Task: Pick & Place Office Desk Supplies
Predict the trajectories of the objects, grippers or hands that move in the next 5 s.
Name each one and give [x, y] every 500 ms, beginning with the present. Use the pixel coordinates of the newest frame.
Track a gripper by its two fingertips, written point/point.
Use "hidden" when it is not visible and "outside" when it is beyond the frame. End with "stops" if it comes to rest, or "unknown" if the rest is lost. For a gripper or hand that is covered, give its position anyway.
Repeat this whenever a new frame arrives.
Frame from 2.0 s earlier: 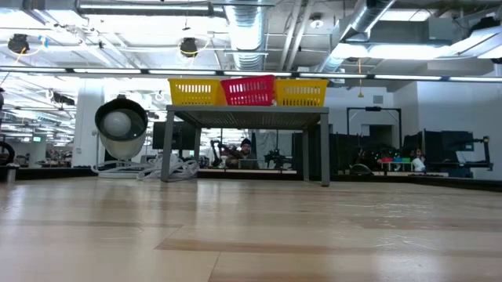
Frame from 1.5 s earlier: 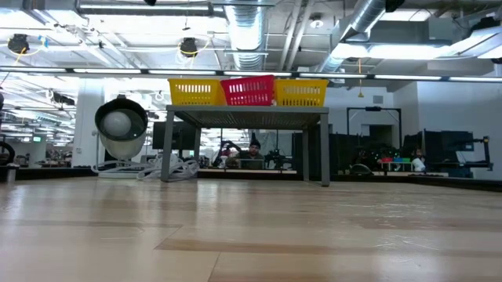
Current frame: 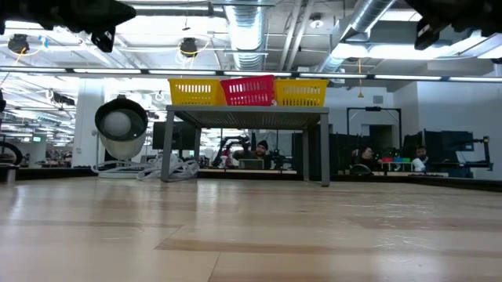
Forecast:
left gripper: [136, 13]/[109, 52] [120, 7]/[101, 49] [104, 1]/[93, 46] [103, 3]/[93, 49] [106, 22]/[95, 65] [109, 35]/[98, 76] [109, 39]/[100, 81] [109, 45]/[101, 86] [111, 53]/[101, 90] stops
right gripper: [403, 0]/[417, 49] [416, 0]/[424, 53] [430, 0]/[431, 56] [427, 16]/[430, 69] [423, 38]/[428, 84] [423, 45]/[428, 88] [423, 45]/[428, 88] [423, 45]/[428, 89] [417, 73]/[429, 104] [418, 50]/[425, 89] [419, 49]/[425, 89]

